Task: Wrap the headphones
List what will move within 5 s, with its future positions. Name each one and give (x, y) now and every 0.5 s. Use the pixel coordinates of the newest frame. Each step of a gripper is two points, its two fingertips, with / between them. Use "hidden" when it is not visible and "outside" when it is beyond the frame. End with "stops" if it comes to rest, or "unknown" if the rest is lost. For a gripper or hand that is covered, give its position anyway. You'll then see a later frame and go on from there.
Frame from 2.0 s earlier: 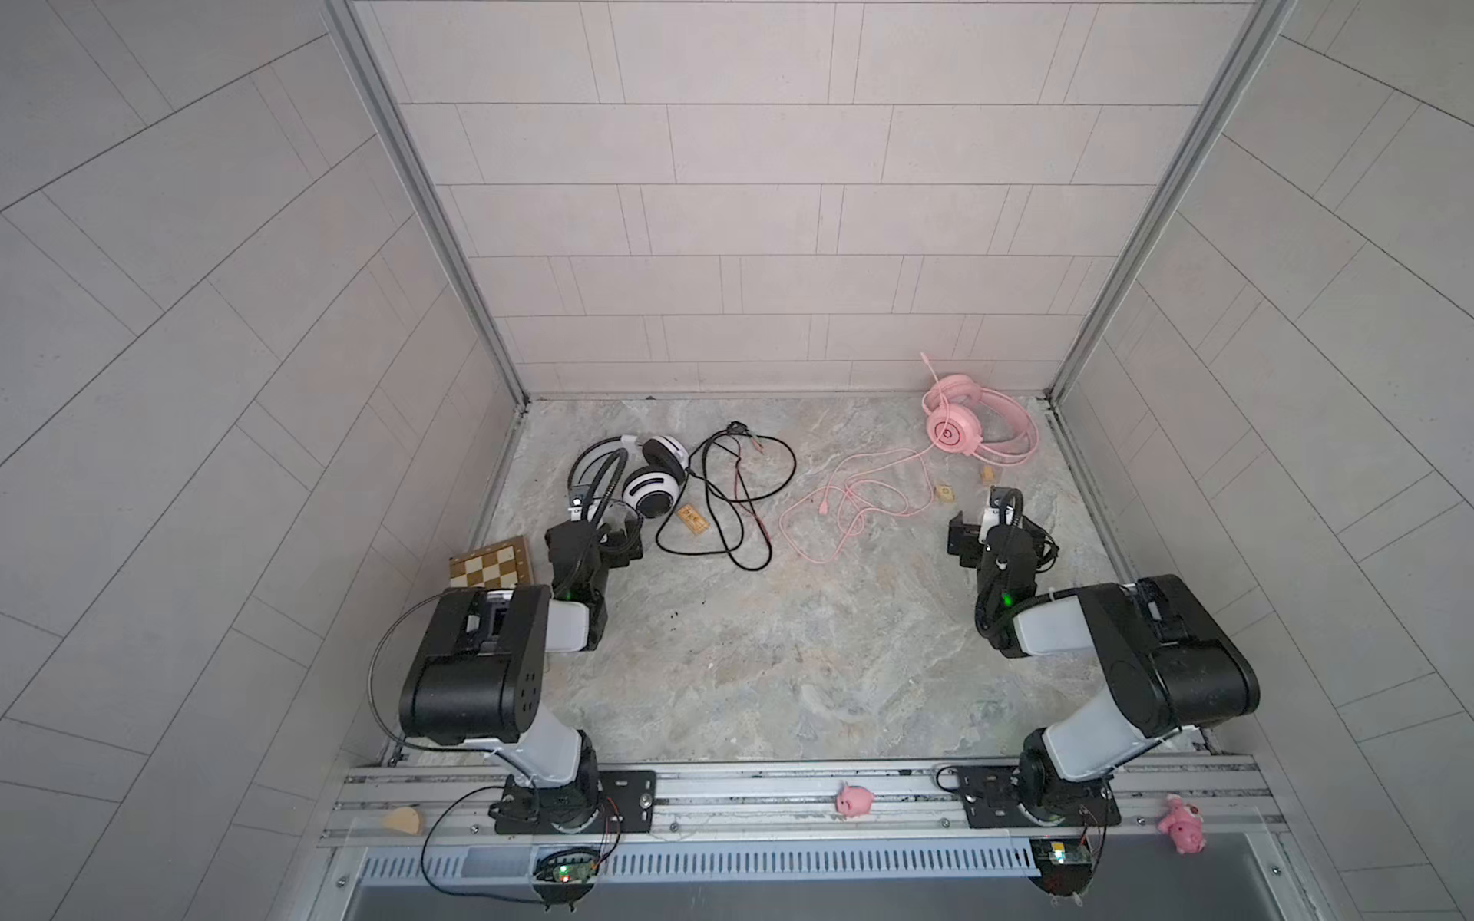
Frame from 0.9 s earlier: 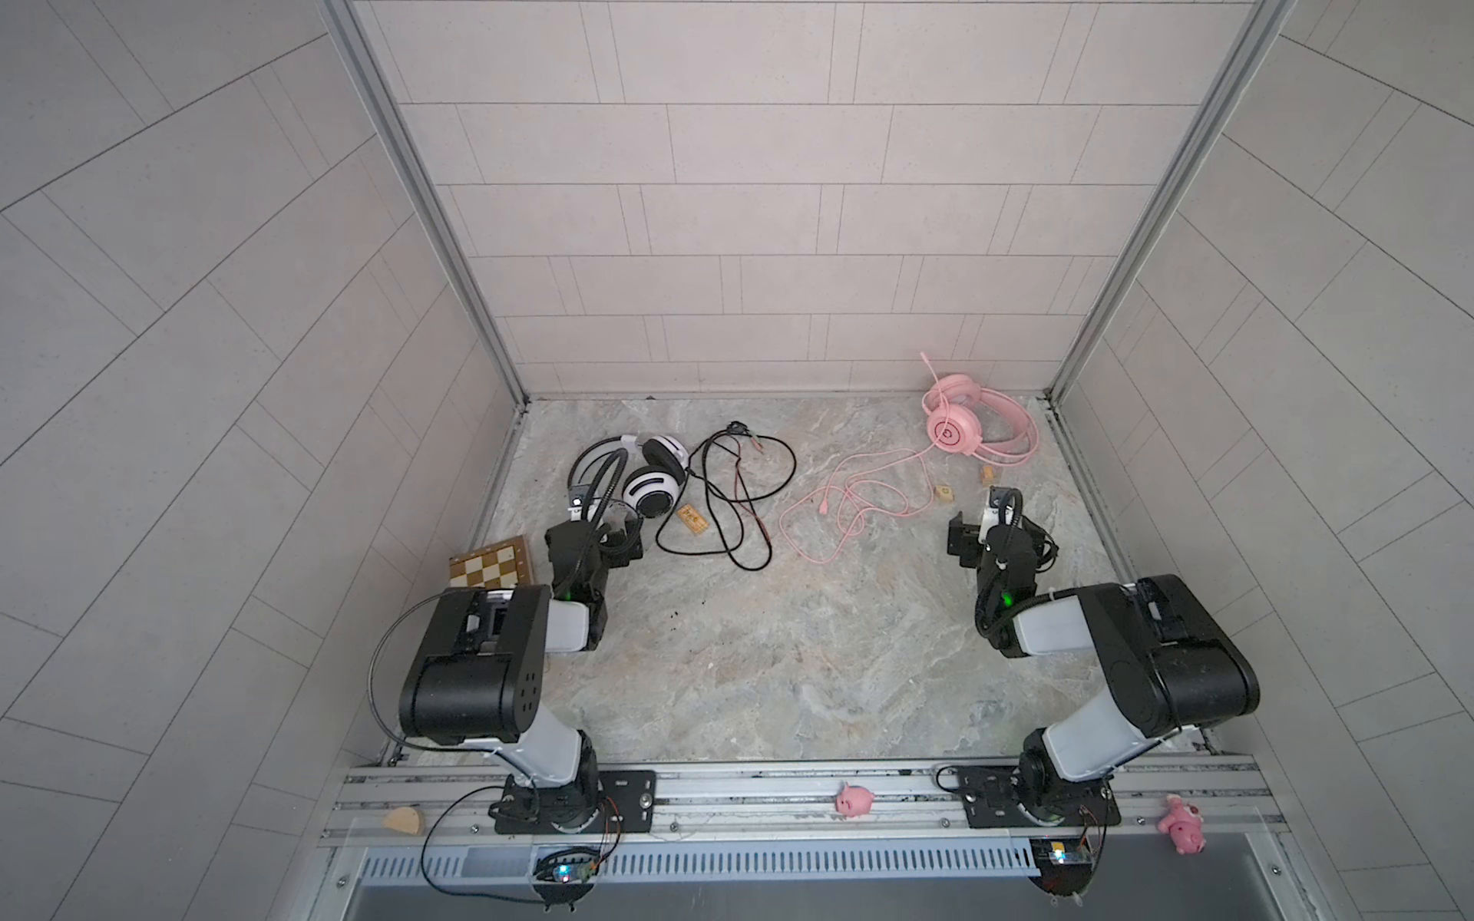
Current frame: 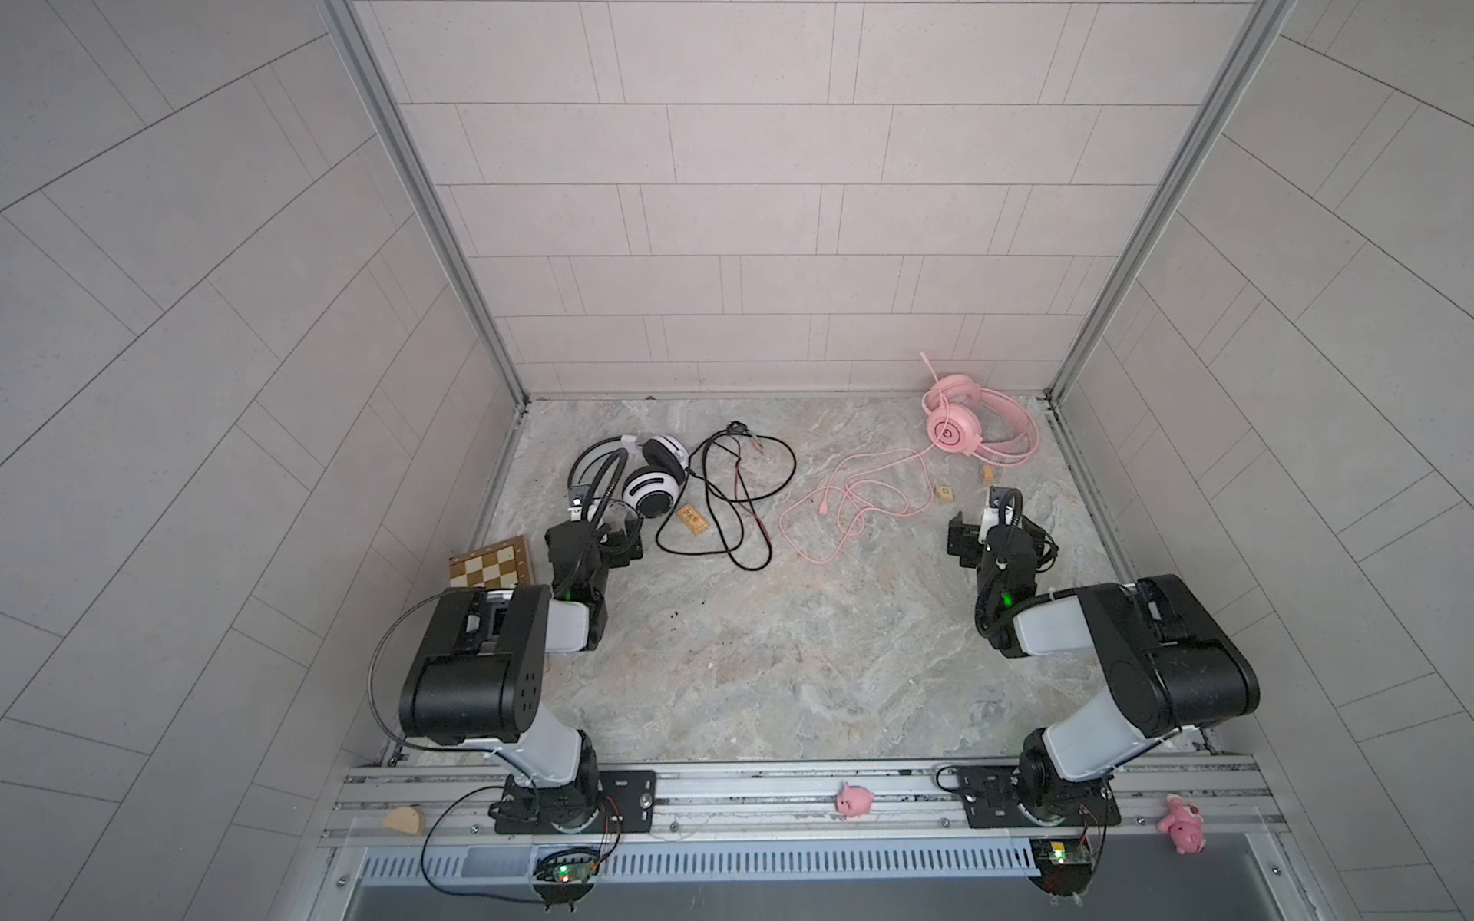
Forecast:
black and white wired headphones: (640, 474) (640, 474) (640, 474) (640, 474) (640, 474) (643, 474) (649, 472) (675, 440) (739, 465) (748, 474) (751, 483)
left gripper: (599, 530)/(633, 530) (597, 518)/(629, 520) (614, 476)/(636, 497) (590, 469)/(606, 494) (572, 463)/(588, 486) (573, 459)/(585, 478) (585, 465)/(592, 474) (606, 426)/(613, 435) (672, 431)/(682, 437) (693, 440)/(703, 447) (694, 443)/(703, 450)
right gripper: (954, 525)/(986, 525) (970, 497)/(990, 477) (914, 490)/(921, 465) (825, 474)/(821, 449) (781, 467)/(773, 442) (789, 484)/(779, 458) (808, 486)/(799, 458) (778, 511)/(774, 488) (788, 486)/(783, 458) (762, 495)/(758, 467) (769, 503)/(764, 479)

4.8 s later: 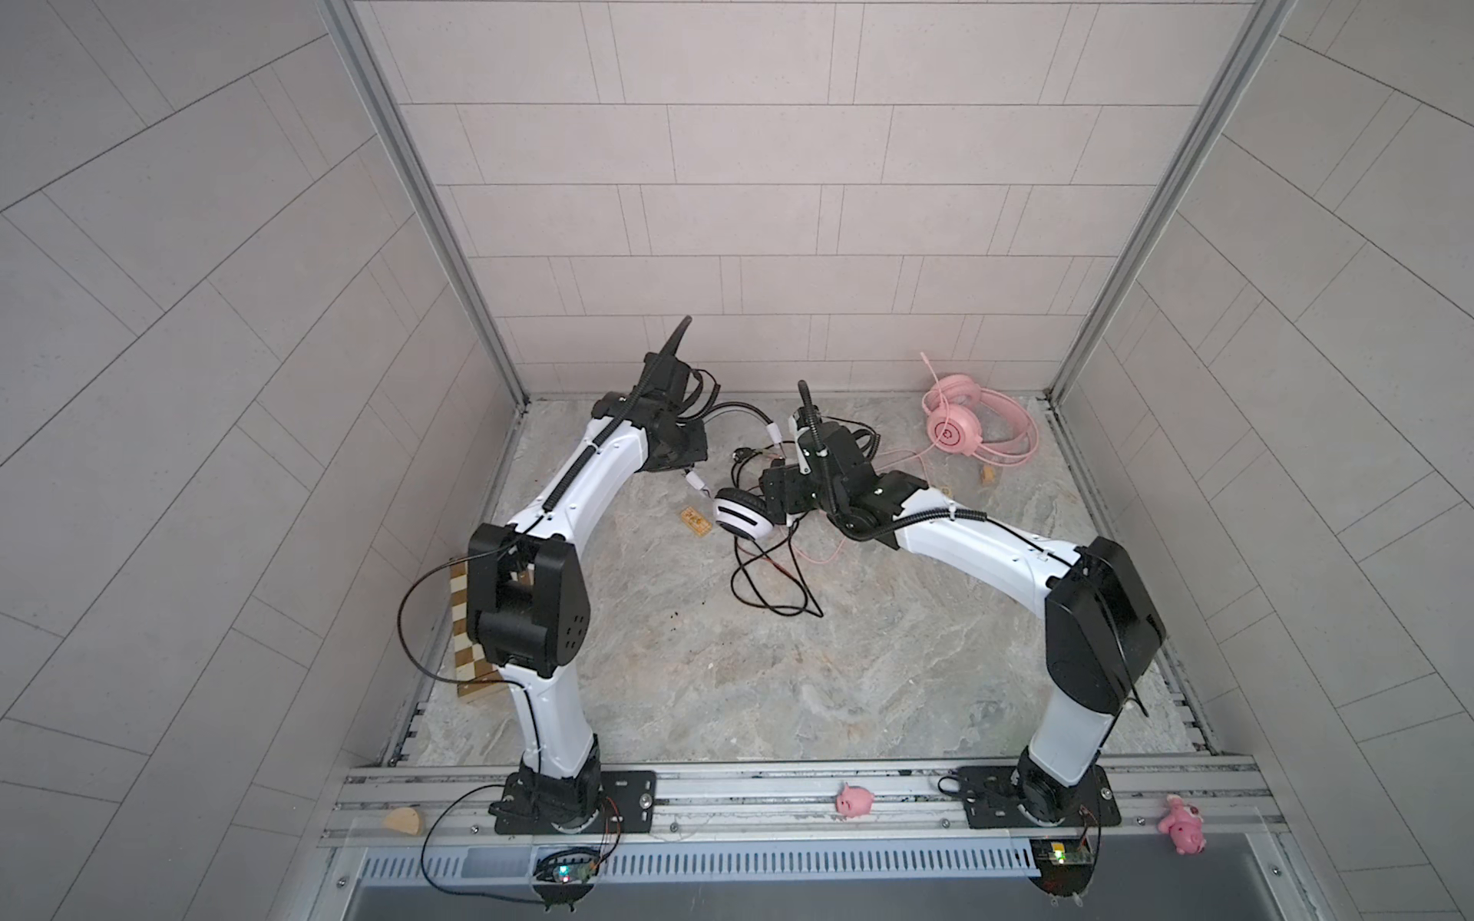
black and white wired headphones: (751, 481) (751, 486) (767, 484) (777, 497) (783, 505) (786, 507) (788, 502) (778, 488) (757, 456) (752, 439) (748, 438)
left gripper: (693, 442)/(703, 449) (696, 444)/(705, 451) (703, 447)/(712, 454) (714, 453)/(723, 460) (723, 460)/(733, 467) (731, 466)/(740, 472) (732, 467)/(741, 474) (712, 456)/(721, 463) (678, 432)/(687, 440) (667, 421)/(676, 430) (665, 420)/(674, 429)
right gripper: (767, 502)/(762, 477) (771, 504)/(767, 484) (797, 504)/(790, 486) (805, 508)/(797, 489) (811, 512)/(802, 493) (816, 514)/(807, 495) (818, 506)/(808, 488) (834, 494)/(826, 475) (853, 487)/(848, 467) (840, 501)/(836, 483) (832, 504)/(826, 486)

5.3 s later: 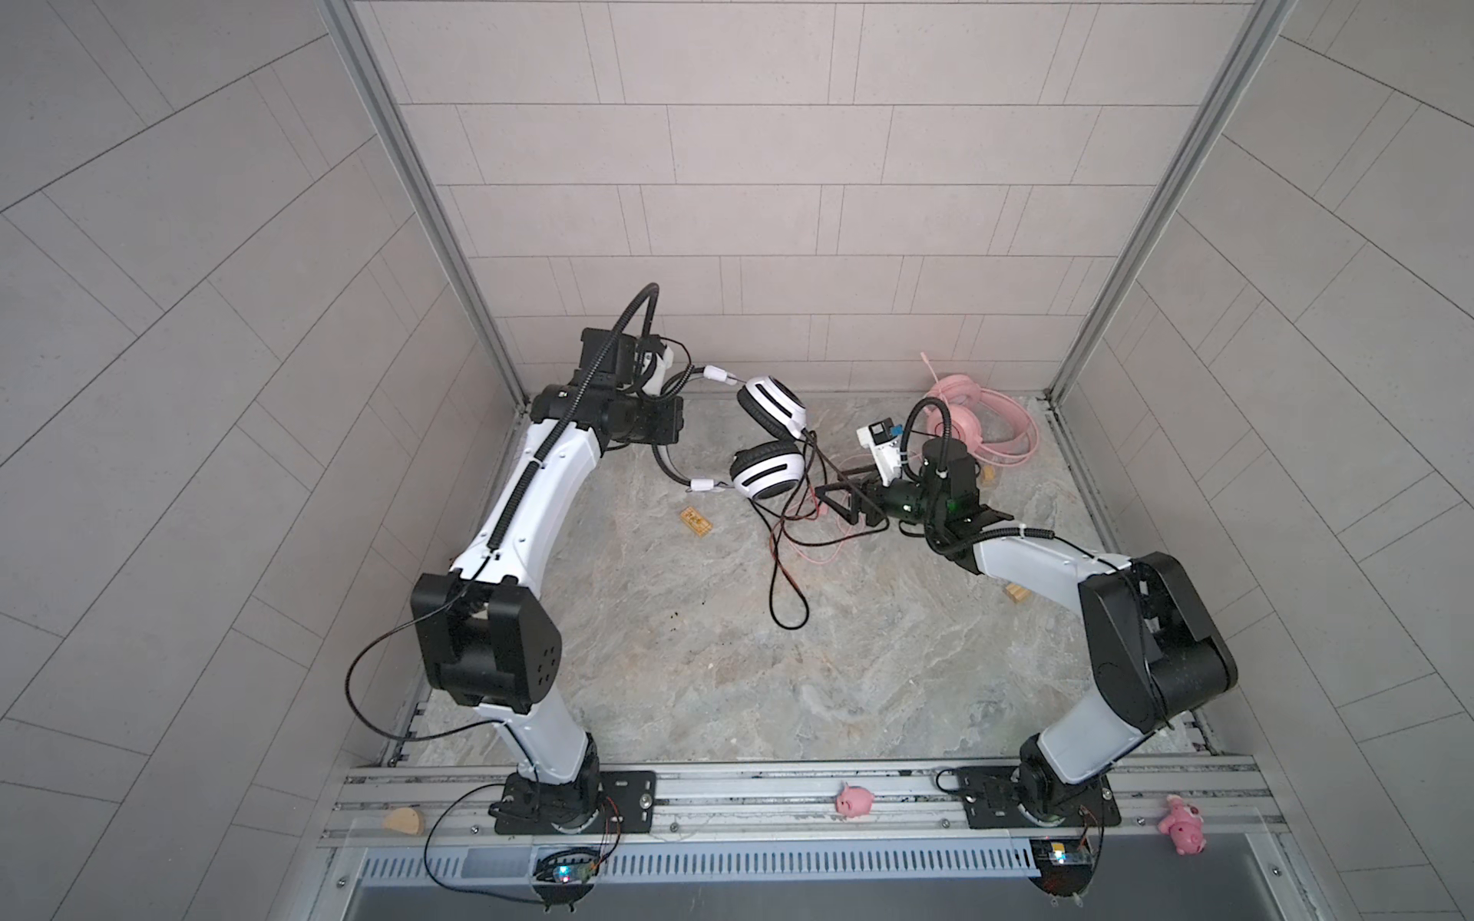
black and white wired headphones: (746, 437) (740, 436) (734, 434) (685, 421) (624, 394) (638, 371) (651, 349) (663, 327) (663, 320) (660, 341) (692, 394)
left gripper: (663, 419)/(672, 428) (659, 419)/(668, 428) (654, 419)/(664, 428) (609, 423)/(618, 432) (549, 421)/(558, 430) (565, 403)/(574, 412) (583, 386)/(592, 395) (601, 368)/(610, 378) (597, 365)/(606, 374) (585, 382)/(594, 391) (616, 413)/(625, 422)
right gripper: (827, 507)/(820, 488) (845, 492)/(840, 478) (864, 478)/(861, 467) (901, 466)/(900, 457) (921, 471)/(918, 455) (877, 489)/(868, 466) (835, 498)/(828, 479) (793, 508)/(788, 492) (783, 500)/(780, 488) (804, 503)/(800, 494) (832, 525)/(825, 516)

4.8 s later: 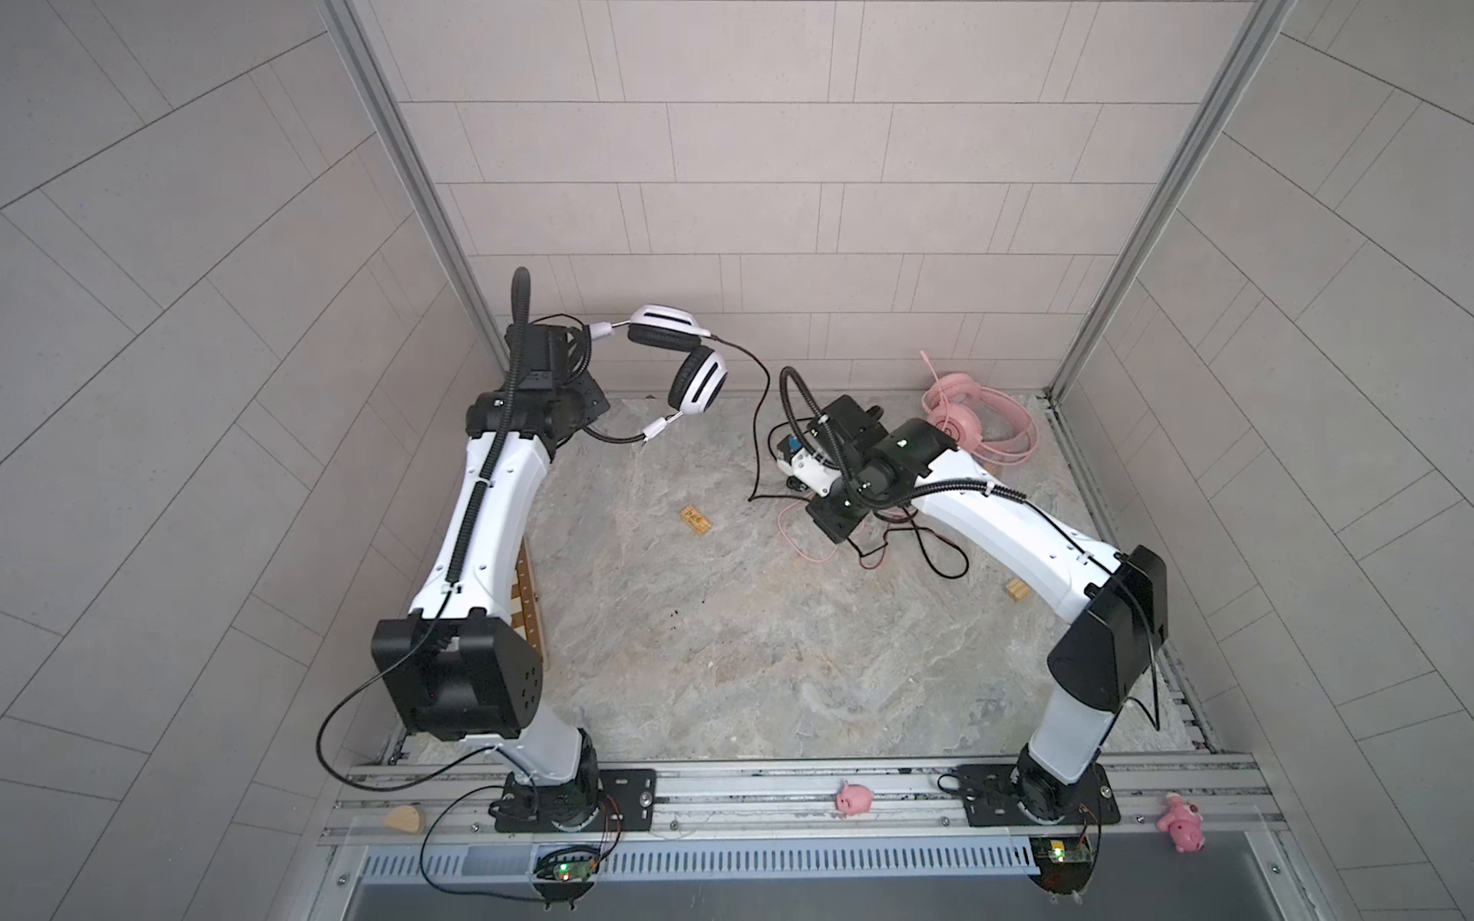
black and white wired headphones: (661, 368) (739, 433) (776, 474) (798, 499) (805, 505) (804, 499) (802, 488) (797, 472) (801, 472) (804, 424) (771, 343)
left gripper: (585, 403)/(594, 412) (663, 428)/(672, 437) (700, 458)/(709, 465) (718, 471)/(727, 478) (724, 473)/(733, 480) (720, 467)/(730, 473) (720, 459)/(728, 466) (723, 449)/(730, 458) (728, 449)/(735, 458) (742, 410)/(746, 421) (712, 361)/(716, 373)
right gripper: (825, 525)/(818, 516) (843, 525)/(836, 516) (850, 488)/(843, 479) (863, 470)/(856, 461) (870, 469)/(863, 460) (872, 480)/(866, 470) (868, 490)/(864, 481) (857, 500)/(854, 490) (852, 497)/(850, 488) (834, 504)/(831, 495) (804, 509)/(801, 500)

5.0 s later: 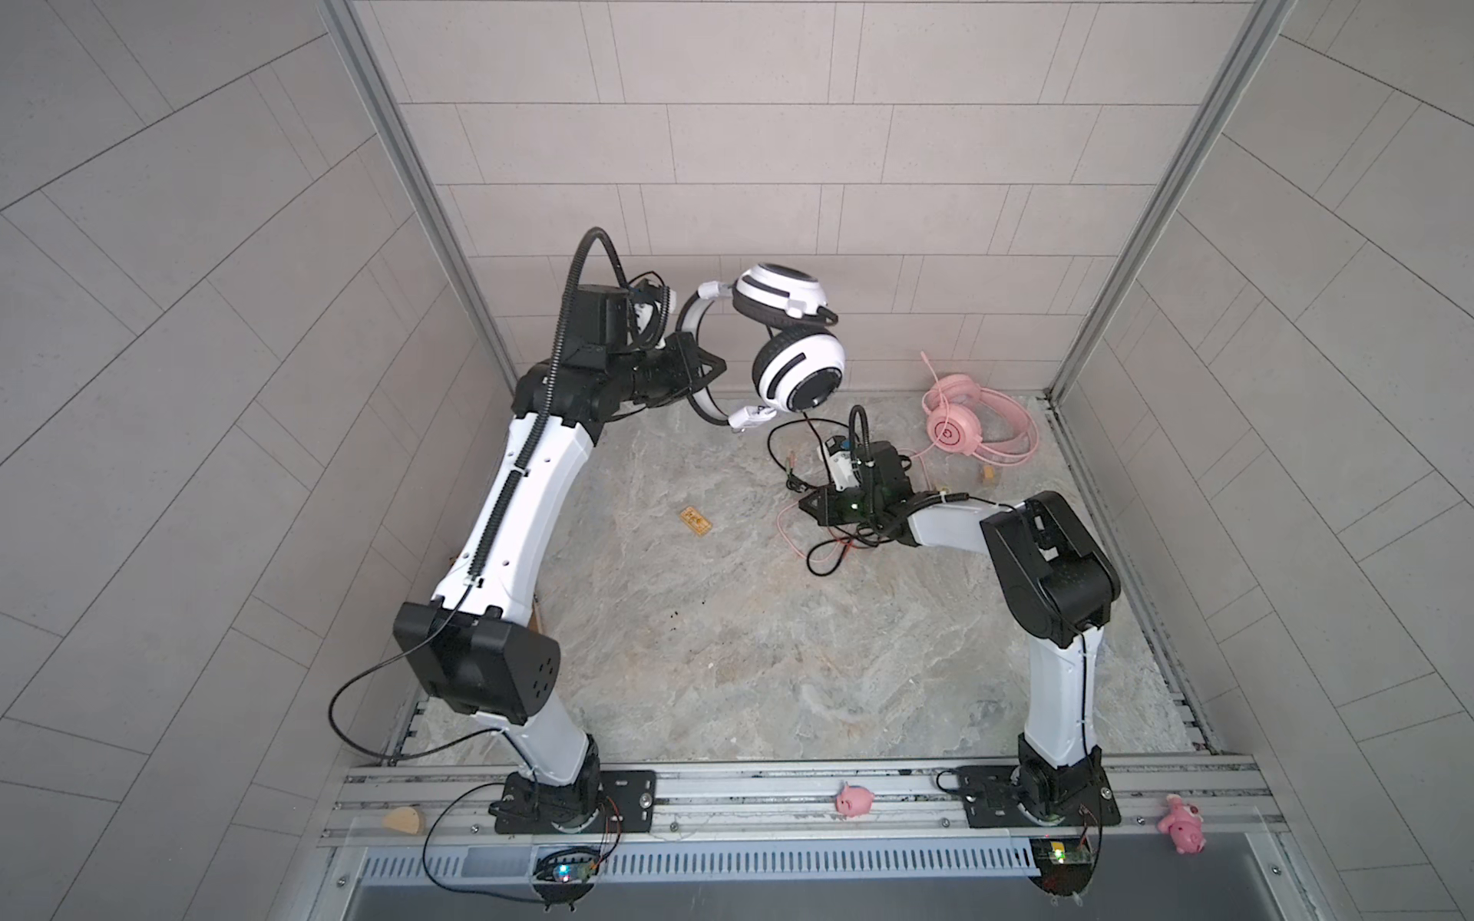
black and white wired headphones: (771, 343) (709, 230) (684, 281) (674, 334) (708, 398) (775, 474) (789, 543) (812, 557) (811, 526) (813, 449) (767, 339)
left gripper: (712, 361)/(716, 373) (668, 281)/(672, 292) (626, 329)/(633, 341) (613, 370)/(622, 380) (647, 407)/(656, 415) (713, 447)/(722, 453) (721, 498)/(731, 505) (735, 512)/(745, 519) (731, 489)/(738, 497) (740, 418)/(744, 429) (706, 339)/(708, 350)
right gripper: (804, 509)/(801, 500) (776, 520)/(774, 511) (804, 583)/(801, 573) (814, 594)/(812, 585) (836, 554)/(834, 545) (875, 473)/(873, 463) (910, 445)/(907, 436) (891, 467)/(888, 458) (866, 489)/(864, 480) (856, 495)/(854, 486) (854, 493)/(852, 484)

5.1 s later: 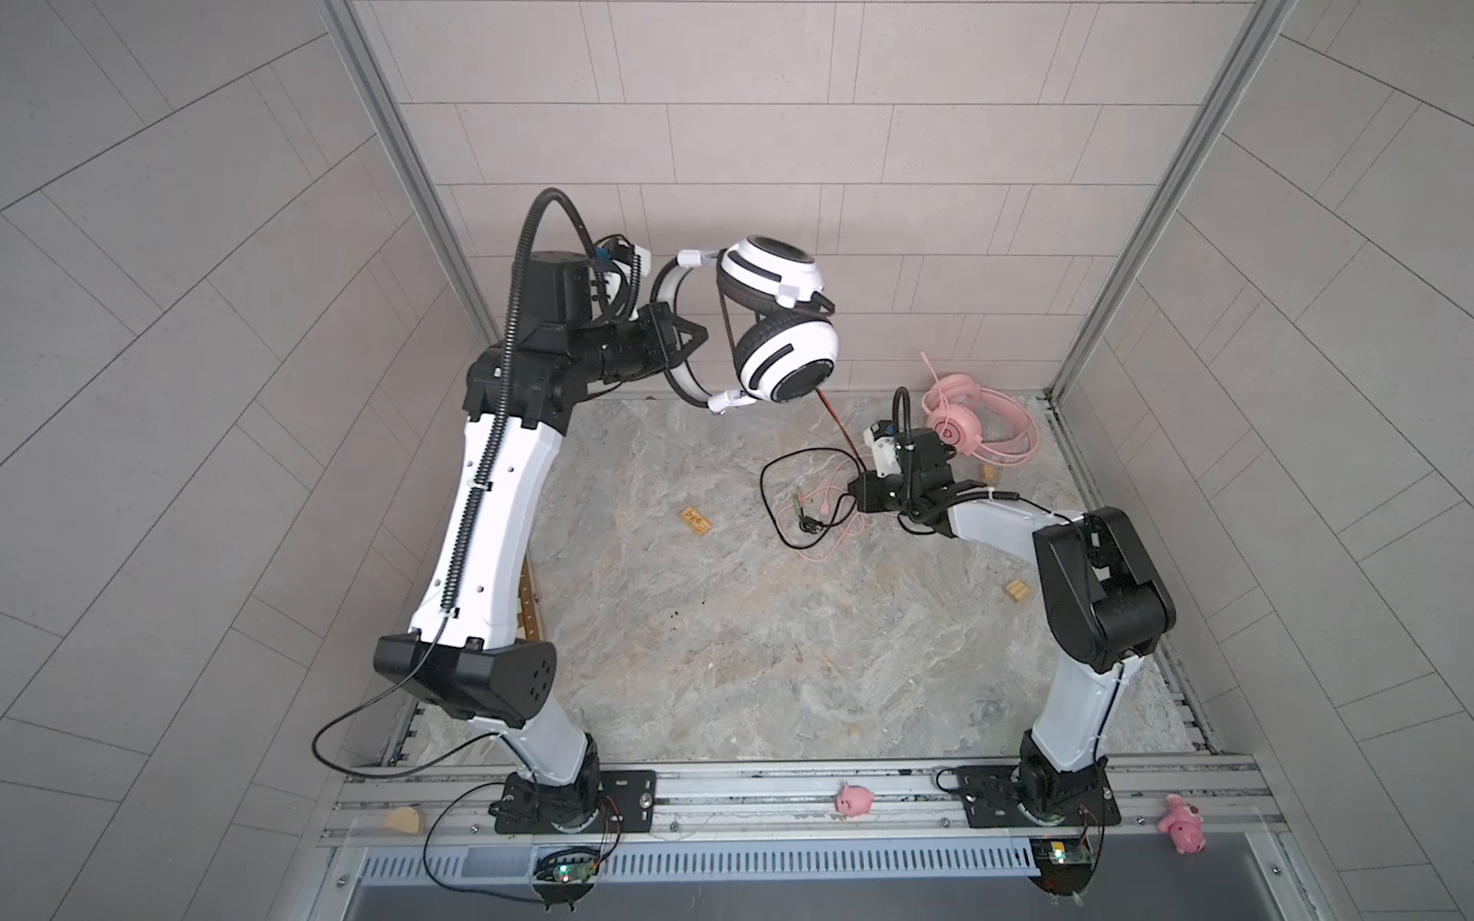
black and white wired headphones: (755, 322) (675, 296) (620, 293) (625, 324) (690, 356) (762, 435) (807, 534) (812, 578) (818, 570) (801, 516) (801, 499)
left gripper: (696, 329)/(698, 341) (620, 332)/(624, 344) (563, 346)/(568, 357) (563, 370)/(571, 379) (623, 382)/(632, 389) (708, 422)/(717, 429) (758, 485)/(768, 490) (751, 515)/(760, 520) (749, 510)/(758, 517) (720, 487)/(729, 494) (717, 479)/(724, 488)
right gripper: (854, 493)/(852, 484) (867, 496)/(866, 487) (880, 497)/(880, 488) (899, 502)/(900, 492) (917, 494)/(918, 484) (955, 457)/(958, 448) (986, 418)/(992, 411) (968, 434)/(972, 427) (937, 492)/(939, 482) (913, 501)/(913, 491) (881, 507)/(881, 498)

